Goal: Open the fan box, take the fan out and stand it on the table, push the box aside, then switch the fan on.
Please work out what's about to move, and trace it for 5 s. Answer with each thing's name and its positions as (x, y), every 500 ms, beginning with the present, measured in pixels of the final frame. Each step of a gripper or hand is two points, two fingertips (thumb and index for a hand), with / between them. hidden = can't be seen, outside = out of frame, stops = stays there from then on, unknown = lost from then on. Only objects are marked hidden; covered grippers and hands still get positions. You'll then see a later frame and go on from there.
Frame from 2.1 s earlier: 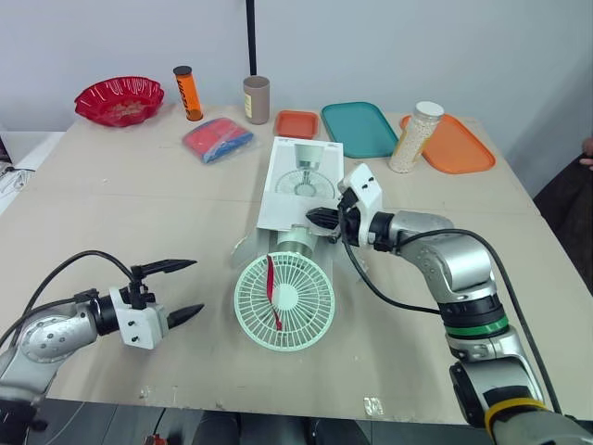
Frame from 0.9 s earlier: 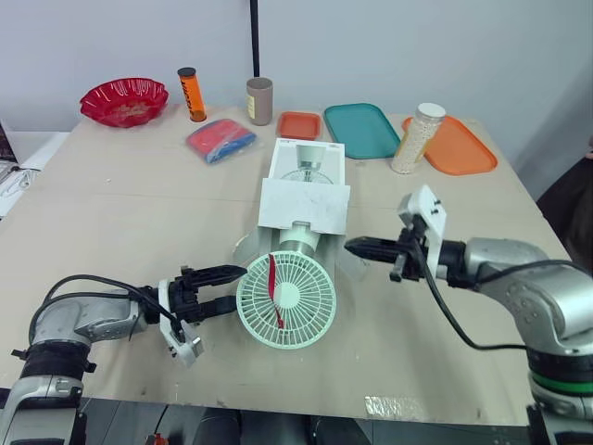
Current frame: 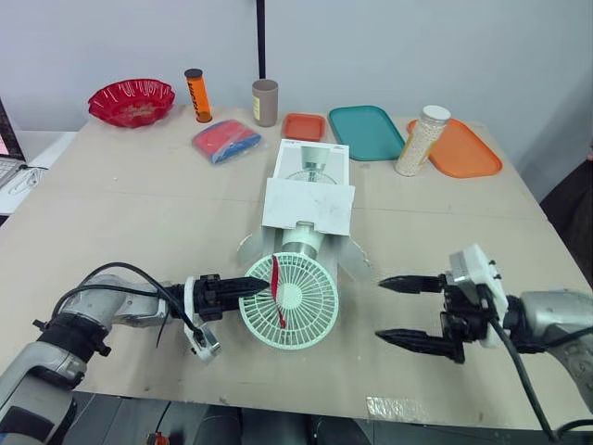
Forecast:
mint green desk fan: (292, 281) (289, 292) (277, 300) (269, 298) (227, 256) (172, 203) (138, 186) (121, 182) stops
left gripper: (270, 284)/(263, 298) (264, 294)/(257, 312) (246, 294)/(239, 325) (237, 279)/(231, 325) (188, 245)/(208, 277) (125, 201)/(157, 223) (88, 181)/(123, 202) (69, 174)/(109, 195) (53, 159)/(104, 183) (97, 166)/(145, 202) (168, 246)/(197, 283)
right gripper: (378, 284)/(375, 333) (375, 283)/(371, 330) (370, 281)/(365, 325) (358, 275)/(354, 319) (353, 271)/(349, 314) (342, 260)/(339, 303) (336, 253)/(332, 296) (334, 250)/(329, 292) (334, 249)/(330, 291) (331, 244)/(327, 285) (349, 213)/(332, 250)
human hand: (591, 145)/(587, 158) (584, 149)/(583, 164) (581, 151)/(582, 166) (582, 152)/(581, 165) (580, 152)/(579, 165) (579, 151)/(578, 164) (577, 149)/(576, 164) stops

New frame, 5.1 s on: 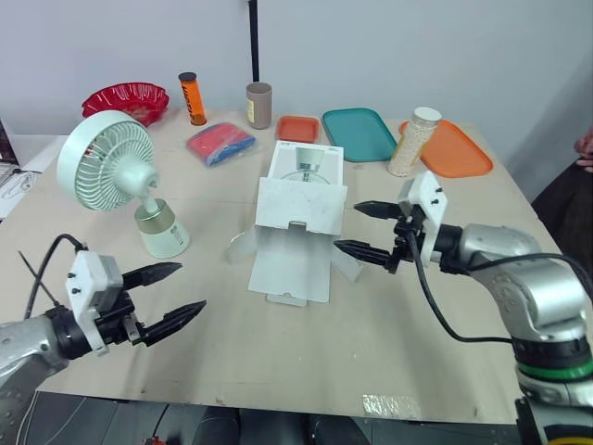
white cardboard fan box: (297, 208) (296, 208) (303, 203) (304, 203) (305, 203) (305, 204) (304, 203) (306, 203) (305, 206) (304, 206) (322, 210)
left gripper: (182, 265)/(206, 301) (203, 277)/(221, 312) (207, 283)/(228, 317) (208, 283)/(230, 317) (208, 281)/(231, 316) (209, 280)/(232, 316) (212, 282)/(234, 319) (214, 285)/(236, 322) (216, 289)/(238, 325) (219, 291)/(239, 327) (221, 294)/(240, 331)
right gripper: (354, 206)/(334, 242) (337, 214)/(309, 239) (333, 212)/(312, 229) (331, 216)/(313, 229) (330, 221)/(314, 231) (328, 227)/(315, 234) (327, 233)/(315, 240) (336, 231)/(324, 237) (339, 237)/(330, 244) (332, 233)/(324, 238) (352, 239)/(345, 244)
human hand: (575, 146)/(576, 162) (574, 140)/(572, 154) (578, 140)/(574, 153) (578, 143)/(574, 156) (577, 146)/(573, 159) (574, 149)/(571, 163) (565, 149)/(565, 166) (567, 146)/(567, 166) (571, 146)/(572, 163) (578, 148)/(586, 153) (580, 148)/(587, 153)

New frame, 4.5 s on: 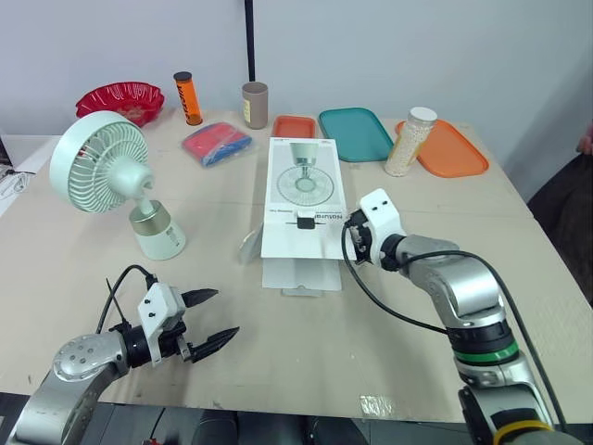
white cardboard fan box: (304, 206) (322, 210) (341, 215) (359, 220) (397, 223) (418, 225) (413, 225) (419, 225) stops
left gripper: (219, 291)/(239, 327) (221, 294)/(240, 331) (222, 297)/(242, 335) (224, 300)/(243, 338) (229, 293)/(246, 331) (230, 287)/(247, 326) (220, 282)/(238, 318) (163, 261)/(196, 286) (49, 227)/(108, 248) (57, 210)/(110, 227) (65, 193)/(112, 207)
right gripper: (332, 233)/(324, 238) (352, 239)/(345, 244) (372, 244)/(366, 249) (393, 250)/(387, 254) (414, 260)/(408, 264) (442, 250)/(421, 273) (425, 208)/(400, 256) (320, 210)/(302, 248) (292, 217)/(278, 254) (291, 221)/(277, 258) (291, 224)/(275, 263)

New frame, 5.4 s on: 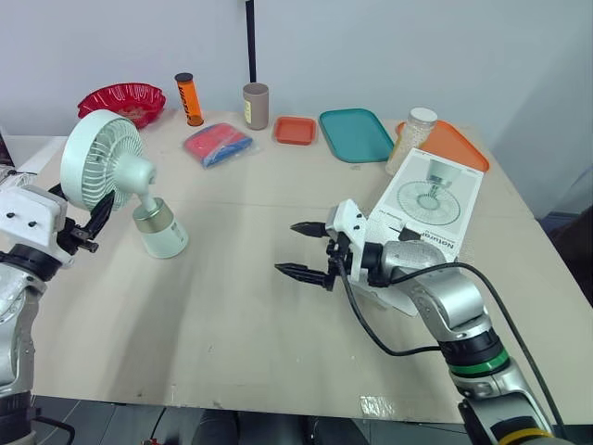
mint green desk fan: (124, 181) (170, 187) (216, 196) (230, 197) (231, 200) (235, 198) (234, 198) (237, 195) (254, 201) (269, 229) (269, 258)
left gripper: (71, 180)/(114, 191) (121, 185)/(162, 195) (171, 189)/(208, 202) (191, 190)/(224, 203) (193, 194)/(226, 207) (198, 191)/(231, 204) (197, 191)/(229, 205) (193, 195)/(227, 218) (171, 210)/(202, 237) (186, 249)/(201, 262) (242, 283)/(245, 286)
right gripper: (290, 227)/(274, 266) (276, 192)/(253, 227) (277, 190)/(249, 219) (271, 199)/(244, 228) (259, 208)/(234, 239) (257, 210)/(239, 228) (254, 214)/(242, 225) (255, 212)/(245, 221) (268, 221)/(262, 229) (279, 248)/(276, 258) (279, 271)/(276, 282)

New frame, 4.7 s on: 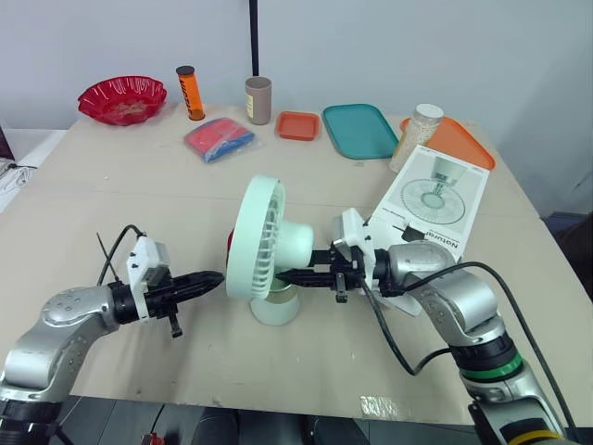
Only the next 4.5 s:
mint green desk fan: (268, 250) (271, 262) (270, 262) (270, 262) (270, 262) (262, 237) (254, 211) (246, 185) (241, 185) (235, 185)
left gripper: (221, 274)/(224, 277) (257, 288)/(258, 291) (261, 292)/(263, 295) (260, 295)/(262, 298) (260, 294)/(262, 297) (239, 290)/(242, 292) (218, 285)/(221, 288) (197, 281)/(200, 284) (197, 267)/(202, 273) (197, 254)/(204, 261)
right gripper: (278, 265)/(275, 275) (279, 275)/(277, 286) (279, 275)/(277, 286) (279, 275)/(277, 287) (279, 275)/(277, 287) (272, 252)/(269, 262) (265, 228)/(262, 237) (258, 204)/(254, 212) (287, 203)/(277, 225) (316, 202)/(299, 238)

